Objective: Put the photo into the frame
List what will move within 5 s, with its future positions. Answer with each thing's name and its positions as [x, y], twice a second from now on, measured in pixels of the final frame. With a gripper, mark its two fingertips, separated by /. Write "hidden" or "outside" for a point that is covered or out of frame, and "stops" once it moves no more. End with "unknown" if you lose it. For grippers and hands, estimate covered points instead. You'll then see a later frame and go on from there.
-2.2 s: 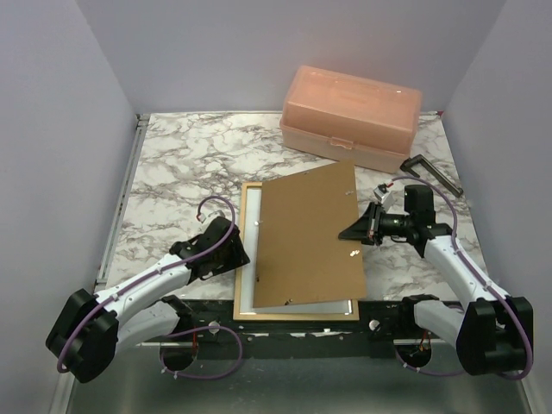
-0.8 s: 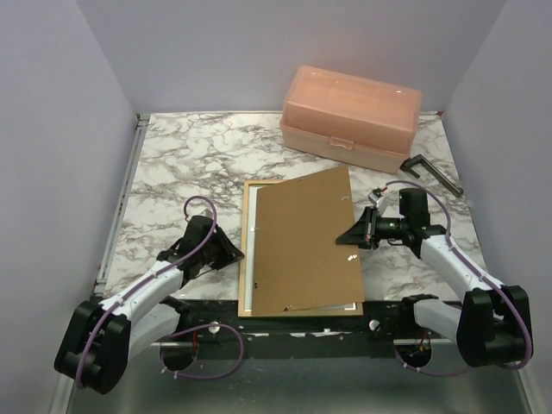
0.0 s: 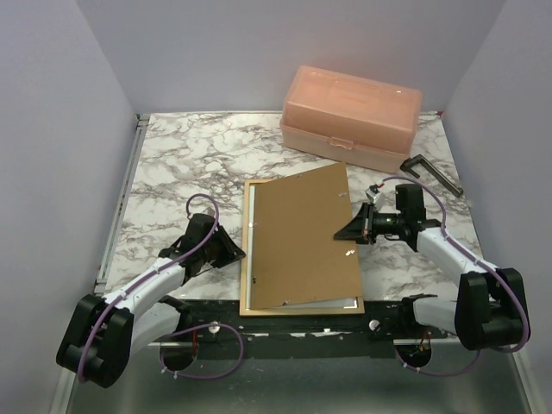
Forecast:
brown backing board: [301, 235] [301, 237] [298, 236] [297, 235] [298, 235] [298, 235] [300, 229] [303, 214] [305, 205] [298, 198] [294, 205]
robot's left gripper: [238, 256]/[243, 253] [238, 256]/[243, 253] [238, 255]/[243, 252] [236, 256]/[245, 251] [241, 255]/[246, 253] [241, 255]/[246, 253] [241, 254]/[246, 253] [242, 253]/[247, 251] [229, 251]/[248, 246] [214, 238]/[234, 229] [197, 223]/[220, 213]
robot's right gripper: [335, 236]/[335, 237] [334, 242]/[334, 242] [333, 241]/[333, 241] [331, 239]/[331, 239] [332, 240]/[333, 240] [331, 239]/[332, 239] [331, 238]/[331, 238] [333, 223]/[333, 223] [337, 210]/[337, 210] [335, 211]/[335, 211] [336, 215]/[336, 215]

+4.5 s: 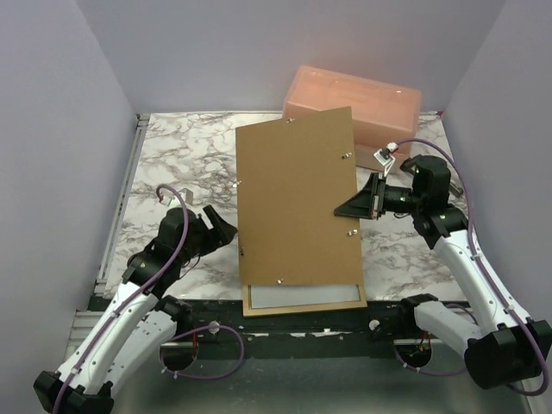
brown backing board: [298, 198] [294, 205] [293, 209] [295, 206] [298, 204] [300, 208] [302, 214] [303, 219] [299, 221] [292, 227] [288, 232]
wooden picture frame with photo: [300, 243] [300, 243] [300, 243] [300, 243] [300, 243] [293, 242] [285, 240] stops
robot's left gripper: [214, 237]/[234, 228] [196, 223]/[220, 212] [188, 220]/[213, 209] [205, 243]/[227, 234] [235, 255]/[251, 249] [242, 251]/[247, 249] [226, 253]/[230, 251] [222, 241]/[235, 238] [214, 242]/[224, 238] [217, 245]/[224, 242] [220, 243]/[225, 241]
robot's right gripper: [335, 211]/[335, 211] [336, 216]/[336, 216] [335, 221]/[335, 221] [334, 219]/[334, 219] [337, 215]/[337, 215] [338, 216]/[338, 216] [338, 221]/[338, 221] [337, 224]/[337, 224] [333, 226]/[334, 226] [324, 229]/[324, 230] [320, 232]/[321, 233]

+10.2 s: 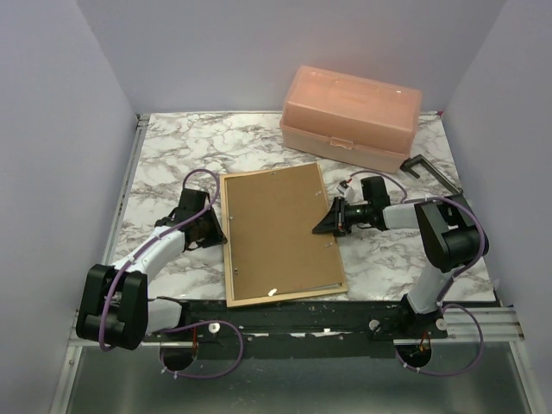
brown backing board: [279, 229] [277, 229] [278, 225] [278, 221] [278, 214] [278, 205] [278, 199] [280, 197] [282, 197] [284, 202] [289, 213]
robot's left gripper: [222, 240]/[225, 239] [220, 240]/[224, 238] [221, 239]/[224, 238] [221, 239]/[224, 238] [214, 237]/[228, 233] [186, 210]/[207, 201] [173, 196]/[194, 185] [186, 194]/[209, 187] [178, 203]/[205, 194] [185, 225]/[207, 215] [206, 239]/[224, 230]
robot's right gripper: [314, 231]/[315, 233] [310, 231]/[311, 232] [308, 225]/[309, 226] [309, 225]/[309, 225] [316, 217]/[316, 217] [323, 206]/[323, 206] [327, 212]/[327, 212] [327, 209]/[326, 209] [326, 210]/[326, 210] [323, 216]/[323, 216] [334, 220]/[334, 220]

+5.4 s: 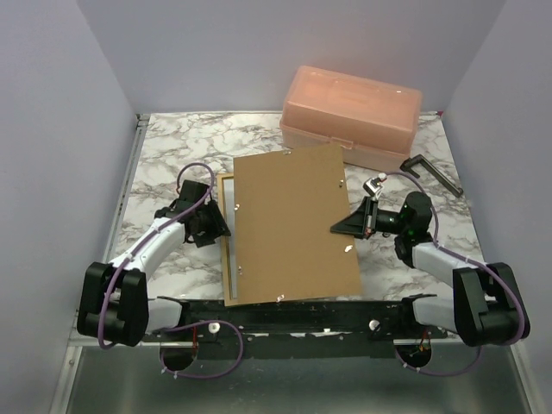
wooden picture frame with photo: [278, 231] [284, 229] [291, 227] [291, 225] stops
robot's left gripper: [215, 240]/[229, 232] [234, 239]/[243, 236] [223, 237]/[238, 232] [232, 239]/[241, 236] [234, 230]/[238, 229] [223, 226]/[240, 222] [216, 210]/[233, 206] [231, 209]/[248, 207] [227, 218]/[244, 215] [217, 216]/[235, 210] [221, 231]/[231, 228]

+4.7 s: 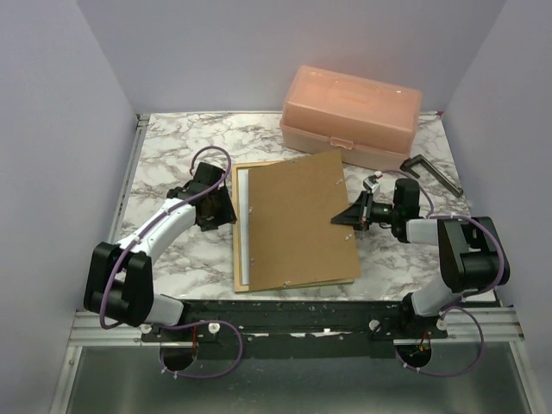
brown backing board: [299, 219] [296, 218] [292, 214] [290, 213] [289, 216] [288, 218] [288, 219] [288, 219] [288, 219] stops
robot's left gripper: [218, 226]/[233, 221] [222, 232]/[230, 229] [223, 229]/[230, 227] [224, 227]/[230, 226] [224, 227]/[230, 225] [223, 227]/[229, 226] [222, 226]/[229, 225] [215, 216]/[238, 212] [216, 223]/[239, 219] [216, 233]/[239, 228] [215, 237]/[238, 233]
robot's right gripper: [333, 220]/[333, 220] [328, 217]/[328, 218] [325, 212]/[325, 213] [322, 215]/[322, 215] [321, 219]/[321, 219] [318, 220]/[319, 221] [306, 218]/[319, 227] [305, 221]/[326, 226] [306, 222]/[329, 226] stops

